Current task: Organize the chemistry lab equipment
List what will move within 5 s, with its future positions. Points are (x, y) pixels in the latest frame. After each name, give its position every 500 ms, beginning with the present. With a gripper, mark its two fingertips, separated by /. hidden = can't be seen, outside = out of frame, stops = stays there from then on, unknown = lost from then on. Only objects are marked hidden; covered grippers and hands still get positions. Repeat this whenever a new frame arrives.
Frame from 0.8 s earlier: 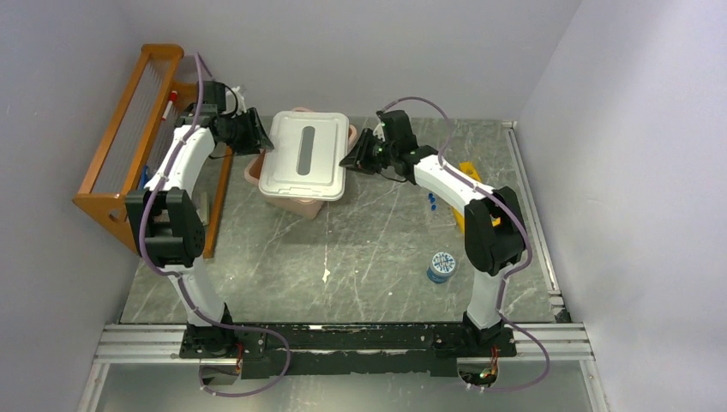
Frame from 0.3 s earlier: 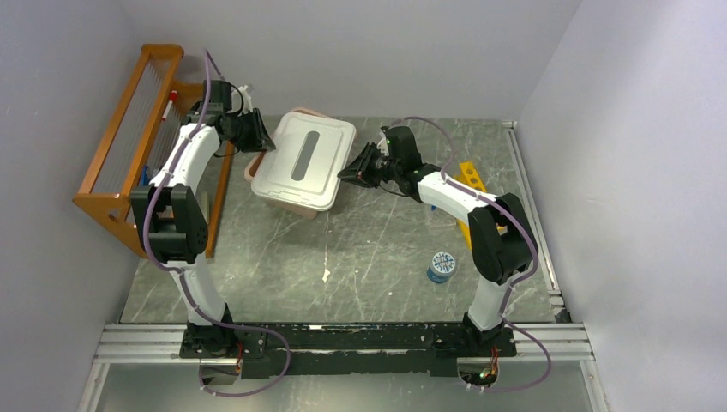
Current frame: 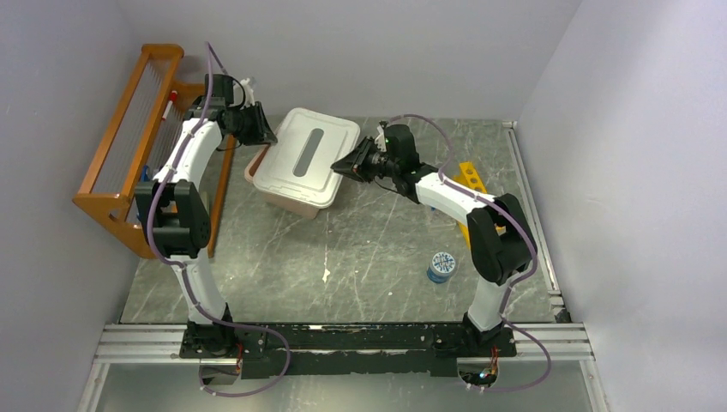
robot's left gripper: (273, 142)/(278, 141) (260, 136)/(277, 133) (249, 136)/(274, 133) (256, 144)/(278, 140) (259, 147)/(273, 144) (259, 147)/(271, 145) (260, 144)/(274, 141) (254, 131)/(276, 129) (240, 112)/(269, 112) (237, 172)/(269, 172) (208, 197)/(245, 197)
robot's right gripper: (332, 167)/(334, 169) (328, 157)/(334, 161) (334, 168)/(348, 176) (321, 176)/(335, 185) (313, 174)/(326, 186) (315, 176)/(331, 187) (323, 165)/(336, 171) (324, 152)/(341, 158) (357, 151)/(383, 153) (413, 173)/(450, 175) (452, 194)/(491, 198)

